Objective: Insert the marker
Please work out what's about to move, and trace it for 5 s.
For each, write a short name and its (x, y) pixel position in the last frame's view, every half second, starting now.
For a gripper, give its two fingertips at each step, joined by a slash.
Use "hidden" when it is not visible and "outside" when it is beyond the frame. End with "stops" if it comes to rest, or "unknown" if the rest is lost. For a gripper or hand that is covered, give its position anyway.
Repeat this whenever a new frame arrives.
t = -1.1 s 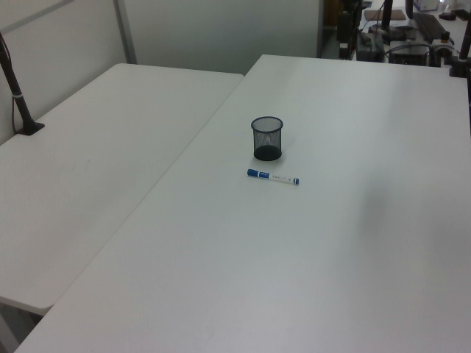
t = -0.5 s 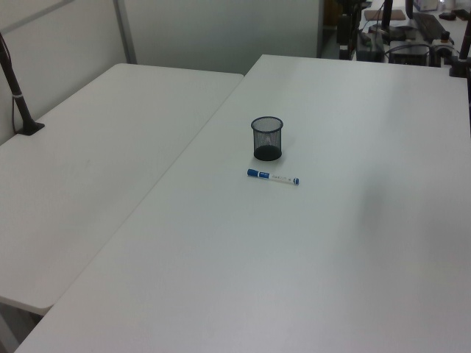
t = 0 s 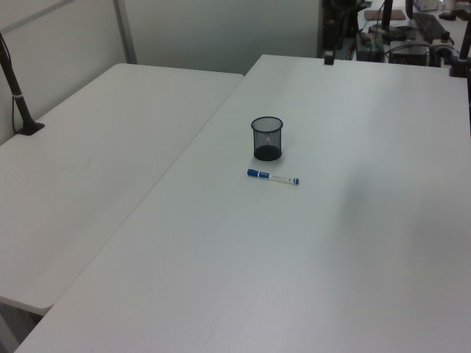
blue and white marker: (272, 177) (272, 177) (272, 177) (272, 177) (272, 177) (272, 178) (266, 161) (257, 133) (256, 101) (260, 95) (258, 112)
gripper: (336, 50)/(328, 65) (295, 99)/(287, 115) (278, 131)/(269, 148) (270, 151)/(258, 167) (263, 167)/(255, 179) (261, 173)/(254, 182) (254, 175)/(251, 178) (241, 138)/(238, 140) (244, 87)/(241, 90) (248, 84)/(245, 87) (246, 103)/(243, 106)

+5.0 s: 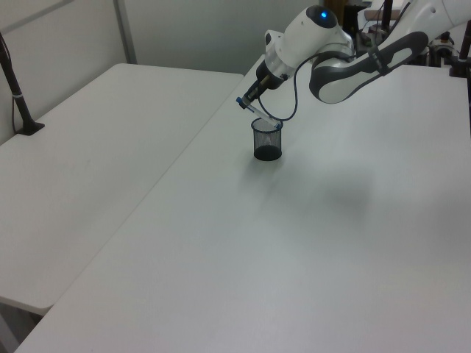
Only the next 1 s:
blue and white marker: (258, 113) (261, 129) (263, 133)
gripper: (246, 103)/(243, 106) (248, 97)/(238, 106) (261, 86)/(245, 103)

